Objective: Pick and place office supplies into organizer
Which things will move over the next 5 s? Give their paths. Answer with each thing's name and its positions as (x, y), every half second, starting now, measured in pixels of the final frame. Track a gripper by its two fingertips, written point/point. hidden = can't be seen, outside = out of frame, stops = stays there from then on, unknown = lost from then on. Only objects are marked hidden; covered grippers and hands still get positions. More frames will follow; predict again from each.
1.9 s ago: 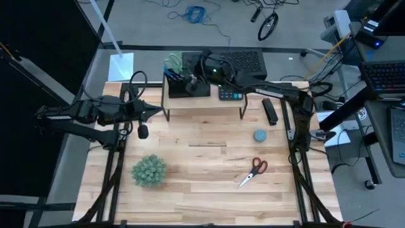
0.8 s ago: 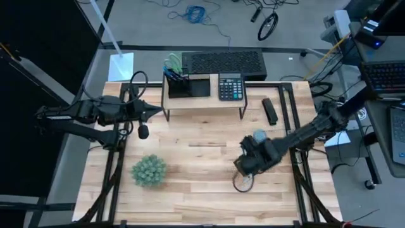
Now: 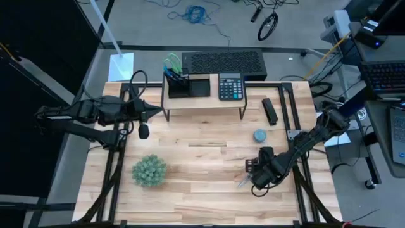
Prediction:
red-handled scissors: (255, 170) (254, 171) (254, 171) (254, 171) (254, 170) (253, 170) (252, 167) (246, 156) (225, 132) (205, 108) (192, 77)
right gripper: (252, 173)/(251, 163) (254, 172)/(252, 163) (255, 172)/(252, 161) (255, 170)/(253, 162) (255, 168)/(253, 163) (254, 166)/(252, 163) (253, 164)/(252, 161) (245, 152)/(244, 148) (225, 126)/(226, 122) (205, 99)/(207, 96) (189, 72)/(191, 69)

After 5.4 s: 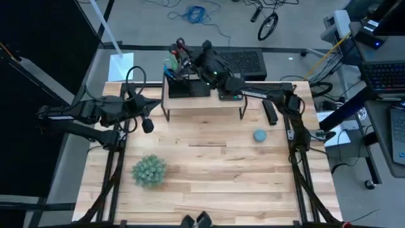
red-handled scissors: (181, 53) (177, 61) (177, 65) (176, 66) (174, 67) stops
left gripper: (161, 101)/(161, 99) (161, 101)/(161, 99) (161, 101)/(161, 99) (161, 101)/(161, 99) (161, 101)/(161, 99) (161, 101)/(161, 99) (161, 101)/(161, 99) (162, 102)/(162, 100) (160, 119)/(158, 112) (151, 142)/(149, 132) (139, 157)/(144, 144)
right gripper: (177, 49)/(179, 47) (174, 55)/(176, 53) (175, 61)/(177, 58) (174, 65)/(179, 60) (172, 73)/(180, 64) (173, 79)/(181, 69) (188, 89)/(194, 78) (219, 111)/(222, 99) (213, 138)/(213, 126) (200, 159)/(200, 148) (192, 166)/(192, 156)

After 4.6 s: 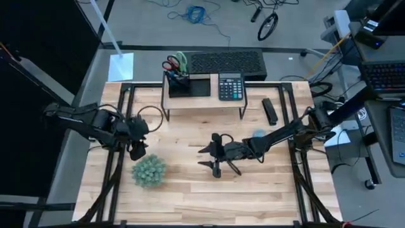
green potted succulent: (149, 171) (149, 171) (151, 171) (152, 172) (160, 170) (169, 164) (177, 149) (181, 138) (184, 130) stops
left gripper: (149, 146)/(147, 137) (136, 160)/(143, 146) (137, 169)/(146, 153) (139, 178)/(148, 159) (147, 180)/(155, 161) (159, 174)/(164, 156) (169, 160)/(171, 142) (175, 148)/(175, 132) (177, 139)/(177, 125) (178, 137)/(178, 123) (172, 134)/(170, 122)
right gripper: (197, 163)/(197, 152) (190, 167)/(190, 156) (187, 171)/(186, 161) (183, 176)/(182, 165) (181, 176)/(180, 165) (181, 171)/(180, 158) (184, 159)/(182, 145) (187, 147)/(186, 132) (189, 138)/(189, 124) (192, 135)/(192, 121) (190, 144)/(192, 133)

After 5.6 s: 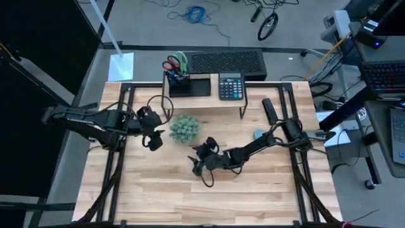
green potted succulent: (185, 129) (184, 127) (184, 126) (183, 123) (182, 120) (182, 118) (182, 117) (182, 115) stops
right gripper: (187, 156)/(192, 148) (186, 148)/(192, 140) (186, 141)/(193, 133) (185, 140)/(192, 132) (184, 140)/(190, 132) (182, 137)/(189, 130) (180, 134)/(188, 127) (177, 131)/(187, 124) (178, 132)/(187, 125) (191, 151)/(191, 141) (227, 146)/(226, 136)

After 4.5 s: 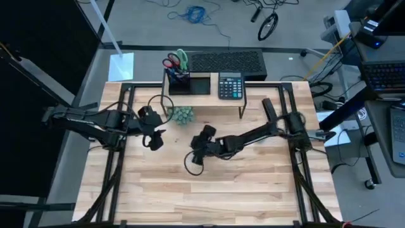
black stapler: (270, 111) (270, 111) (270, 111) (270, 111) (270, 111) (270, 111) (270, 111) (270, 111) (270, 111) (268, 114) (261, 120)
right gripper: (191, 151)/(191, 141) (227, 146)/(226, 136) (252, 130)/(251, 118) (256, 130)/(255, 118) (257, 132)/(256, 120) (256, 129)/(256, 117) (263, 115)/(273, 110) (264, 114)/(275, 110) (265, 114)/(274, 110) (263, 116)/(271, 112) (257, 121)/(265, 118)

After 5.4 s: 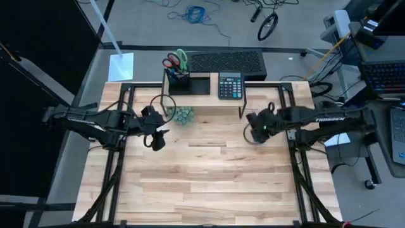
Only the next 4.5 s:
black stapler: (256, 124) (244, 128) (231, 132) (227, 135) (227, 136) (226, 137) stops
right gripper: (251, 126)/(259, 122) (240, 130)/(248, 126) (228, 134)/(236, 130) (227, 138)/(234, 132) (232, 142)/(240, 132) (229, 145)/(237, 136) (226, 148)/(233, 138) (224, 154)/(230, 143) (221, 166)/(228, 156) (220, 158)/(226, 153)

